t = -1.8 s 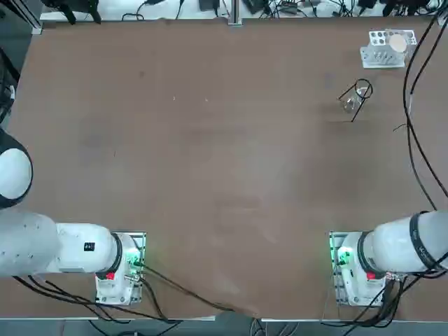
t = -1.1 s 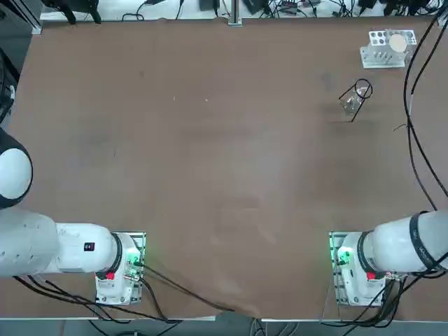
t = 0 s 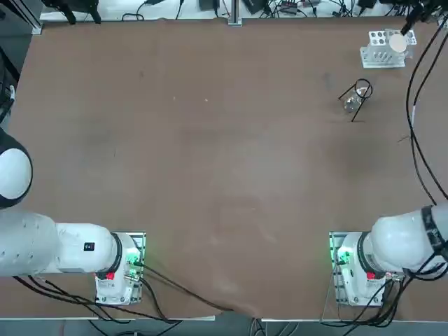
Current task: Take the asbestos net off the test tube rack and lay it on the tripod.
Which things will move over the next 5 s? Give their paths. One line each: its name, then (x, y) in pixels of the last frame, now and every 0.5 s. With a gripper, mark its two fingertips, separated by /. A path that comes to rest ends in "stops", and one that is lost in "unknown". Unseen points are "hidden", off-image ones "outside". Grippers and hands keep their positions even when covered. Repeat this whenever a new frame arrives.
asbestos net with white disc: (398, 43) (398, 43) (398, 43) (398, 43) (398, 43) (398, 43) (398, 43) (397, 42) (397, 40) (404, 37) (416, 26)
right gripper: (402, 34)/(423, 20) (415, 49)/(429, 29) (416, 57)/(425, 36) (411, 60)/(416, 38) (405, 58)/(408, 38) (403, 54)/(405, 39) (402, 50)/(403, 41) (401, 47)/(402, 42) (401, 43)/(401, 41) (409, 39)/(409, 36) (421, 29)/(421, 26)

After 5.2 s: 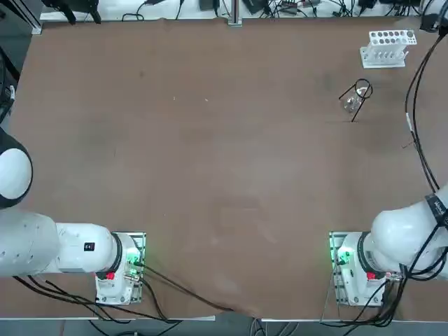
asbestos net with white disc: (422, 21) (417, 6) (375, 9) hidden hidden hidden hidden hidden hidden hidden hidden
right gripper: (427, 24)/(427, 21) (423, 10)/(423, 7) (379, 13)/(379, 10) (361, 26)/(361, 23) (350, 47)/(350, 44) (349, 63)/(349, 60) (351, 75)/(351, 73) (352, 80)/(352, 77) (352, 82)/(352, 80) stops

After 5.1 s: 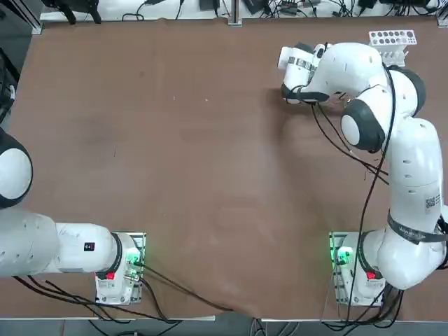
right gripper: (352, 86)/(352, 83) (352, 88)/(352, 85) (352, 90)/(352, 84) (350, 94)/(352, 80) (347, 94)/(350, 74) (342, 89)/(347, 67) (333, 48)/(343, 29) (350, 27)/(370, 17) (360, 23)/(385, 17) outside outside

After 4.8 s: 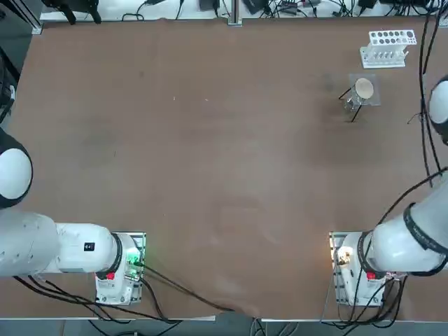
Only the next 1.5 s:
right gripper: outside (389, 15)/(417, 14) (391, 20)/(418, 20) (389, 29)/(416, 28)

